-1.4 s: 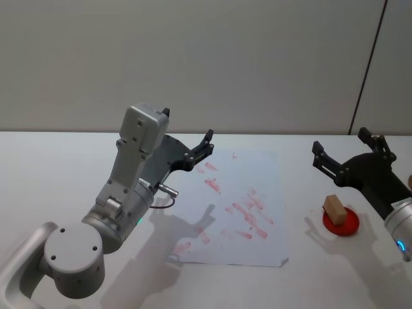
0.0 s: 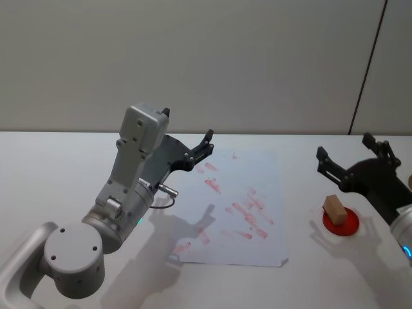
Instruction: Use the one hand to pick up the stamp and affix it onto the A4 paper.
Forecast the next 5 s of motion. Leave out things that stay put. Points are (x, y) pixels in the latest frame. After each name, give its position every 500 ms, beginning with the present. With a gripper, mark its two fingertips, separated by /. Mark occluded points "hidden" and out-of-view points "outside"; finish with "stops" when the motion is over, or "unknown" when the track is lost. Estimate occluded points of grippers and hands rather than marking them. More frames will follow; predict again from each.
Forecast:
wooden block stamp: (335, 210) (335, 210) (335, 210) (335, 210) (335, 210) (335, 210) (334, 205) (333, 199) (332, 194) (298, 179) (267, 172)
robot's right gripper: (318, 153)/(361, 139) (333, 184)/(376, 171) (324, 198)/(365, 186) (320, 211)/(361, 200) (314, 214)/(353, 203) (313, 215)/(349, 204) (319, 213)/(340, 207) (326, 212)/(334, 209) (323, 197)/(332, 194) (296, 168)/(304, 164) (254, 176)/(262, 172)

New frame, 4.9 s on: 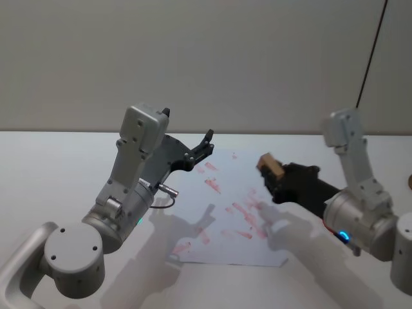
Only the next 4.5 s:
wooden block stamp: (270, 168) (255, 188) (239, 208) (223, 229) (226, 199) (263, 174) (307, 181) (339, 197) (340, 201) (339, 203)
robot's right gripper: (263, 172)/(271, 168) (229, 201)/(236, 196) (222, 232)/(228, 226) (218, 236)/(224, 230) (213, 208)/(220, 203) (251, 171)/(259, 167) (308, 188)/(316, 184) (331, 201)/(339, 197) (332, 205)/(341, 201) (331, 206)/(340, 203)

